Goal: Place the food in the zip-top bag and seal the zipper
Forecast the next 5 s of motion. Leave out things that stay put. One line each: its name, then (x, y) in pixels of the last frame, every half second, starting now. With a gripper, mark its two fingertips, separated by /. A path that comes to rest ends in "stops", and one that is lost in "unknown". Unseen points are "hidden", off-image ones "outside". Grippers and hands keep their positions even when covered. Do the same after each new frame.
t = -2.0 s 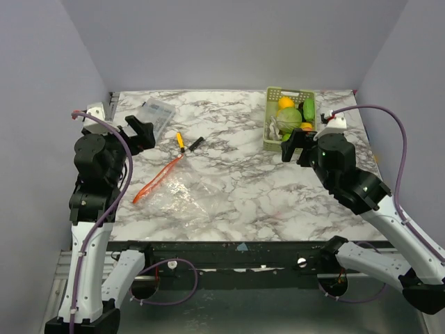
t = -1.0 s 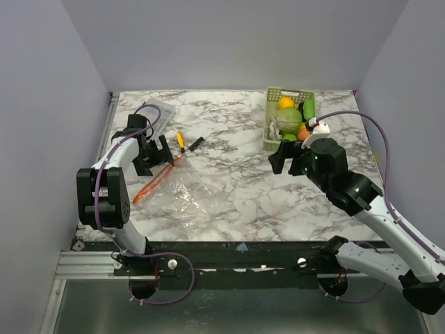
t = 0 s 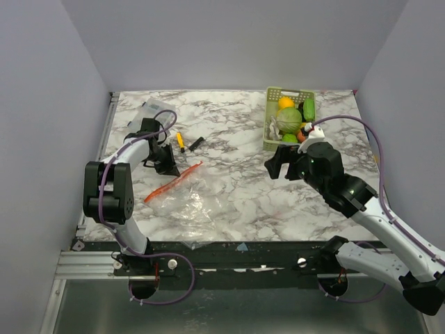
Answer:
clear zip-top bag with orange zipper: (191, 203) (192, 205) (194, 209) (197, 212) (197, 212) (201, 209) (209, 205) (209, 202) (194, 177) (197, 176) (208, 179)
robot's left gripper: (179, 174)/(179, 174) (174, 167)/(190, 161) (186, 178)/(199, 177) (190, 177)/(190, 177) (185, 171)/(192, 171) (180, 172)/(198, 170) (183, 175)/(201, 173) (197, 182)/(201, 182) (187, 158)/(188, 158) (186, 160)/(187, 160) (202, 161)/(202, 161)
robot's right gripper: (267, 162)/(290, 160) (264, 163)/(287, 161) (266, 164)/(289, 162) (258, 169)/(280, 167) (222, 210)/(241, 198) (236, 206)/(241, 203) (239, 193)/(239, 193) (237, 190)/(237, 190) (224, 181)/(242, 170) (216, 157)/(240, 149) (200, 173)/(219, 164)

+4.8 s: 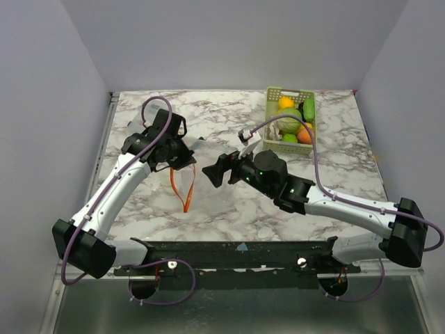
clear zip-top bag with orange zipper: (204, 178) (217, 181) (222, 178) (219, 170) (214, 168) (177, 173) (174, 193) (190, 193) (196, 193) (202, 194) (212, 190)
robot's left gripper: (194, 161)/(194, 160) (214, 162)/(214, 162) (217, 160)/(217, 160) (205, 156)/(225, 146) (182, 160)/(204, 158) (175, 161)/(176, 161) (183, 175)/(184, 175) (217, 179)/(217, 179) (218, 178)/(218, 178) (216, 180)/(216, 180) (212, 180)/(212, 180)
robot's right gripper: (203, 168)/(224, 158) (201, 176)/(218, 168) (214, 168)/(214, 168) (216, 168)/(216, 168) (216, 164)/(216, 164) (207, 172)/(215, 166) (209, 165)/(225, 159) (222, 166)/(238, 166) (219, 166)/(234, 165) (228, 173)/(237, 171) (235, 171)/(235, 171)

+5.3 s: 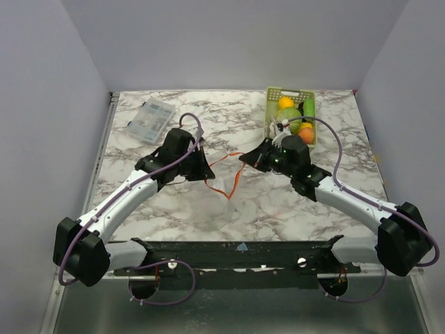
clear zip-top bag with orange zipper: (218, 186) (204, 185) (204, 184) (204, 182) (204, 182) (204, 183) (197, 182) (194, 178) (199, 173) (202, 174) (205, 177)
robot's left gripper: (214, 176)/(214, 176) (213, 171)/(213, 171) (210, 170)/(212, 170) (206, 174)/(207, 174) (208, 173)/(208, 173) (208, 172)/(208, 172) (201, 171)/(201, 171) (207, 171)/(207, 171) (212, 162)/(212, 162) (220, 165)/(220, 165) (220, 170)/(220, 170)
robot's right gripper: (239, 158)/(239, 158) (221, 162)/(232, 163) (227, 175)/(227, 175) (222, 173)/(226, 172) (214, 166)/(231, 164) (221, 173)/(234, 171) (239, 168)/(247, 168) (237, 168)/(251, 167) (285, 131)/(305, 140) (297, 127)/(313, 132) (297, 134)/(313, 138)

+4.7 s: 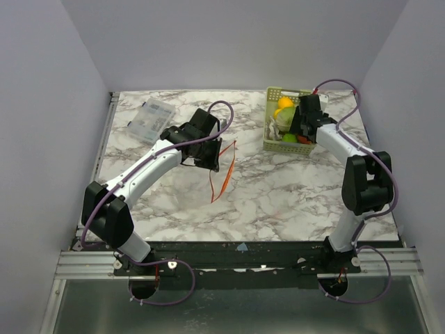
clear zip-top bag with orange zipper: (203, 176) (206, 177) (207, 179) (207, 179) (207, 179) (207, 179) (209, 176) (210, 173) stops
orange-red peach: (305, 136) hidden hidden hidden (304, 130) (255, 144) (234, 163) (219, 173) (205, 180) (198, 183) (197, 184)
robot's left gripper: (218, 169)/(218, 169) (221, 170)/(221, 170) (222, 171)/(222, 172) (222, 172)/(222, 172) (222, 172)/(222, 172) (222, 172)/(222, 172) (222, 167)/(222, 168) (220, 164)/(220, 164) (219, 159)/(219, 159) (219, 161)/(219, 161) (220, 165)/(220, 165)
robot's right gripper: (297, 130)/(313, 134) (299, 134)/(314, 138) (298, 129)/(315, 133) (303, 132)/(309, 133) (301, 124)/(310, 126) (252, 142)/(257, 141) (230, 163)/(235, 162) (225, 167)/(235, 165) (225, 156)/(240, 154) (272, 109)/(291, 117) (288, 112)/(307, 121)

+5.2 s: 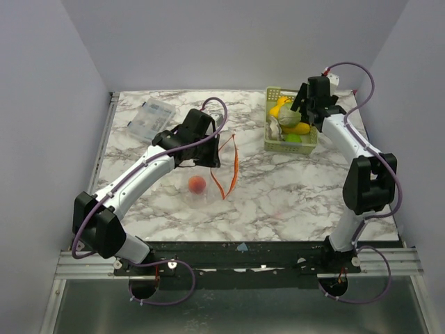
light green cucumber: hidden hidden hidden hidden hidden (307, 111) (307, 112) (262, 144) (244, 173) (236, 170) (229, 169)
robot's right gripper: (297, 106)/(317, 114) (302, 99)/(318, 103) (304, 102)/(317, 105) (303, 104)/(313, 106) (302, 104)/(314, 105) (305, 104)/(310, 105) (307, 104)/(313, 106) (263, 138)/(267, 140) (247, 167)/(249, 169) (237, 168)/(239, 172) (231, 157)/(235, 166)

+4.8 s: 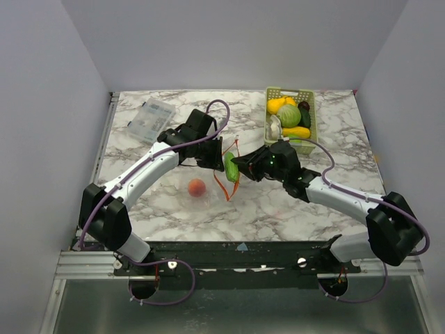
clear zip-top bag with orange zipper: (211, 175) (211, 176) (206, 175) (200, 174) (198, 173) (203, 168) (213, 160) (213, 162) (213, 164) stops
orange-red peach: (197, 188) (196, 189) (193, 191) (188, 193) (186, 192) (191, 188) (201, 182) stops
light green cucumber: (231, 167) (226, 172) (207, 174) (191, 174) (188, 173) (191, 169) (202, 164) stops
robot's left gripper: (224, 169)/(224, 169) (224, 169)/(224, 169) (219, 166)/(219, 166) (203, 165)/(203, 165) (200, 164)/(201, 164) (209, 158)/(209, 158) (221, 153)/(221, 153) (223, 157)/(223, 157) (225, 158)/(225, 158) stops
robot's right gripper: (233, 161)/(236, 165) (228, 160)/(234, 169) (229, 155)/(242, 161) (255, 150)/(276, 151) (267, 146)/(291, 150) (277, 126)/(298, 134) (284, 98)/(302, 107) (277, 87)/(294, 95) (274, 97)/(286, 99) (275, 99)/(279, 99) (279, 96)/(279, 96)

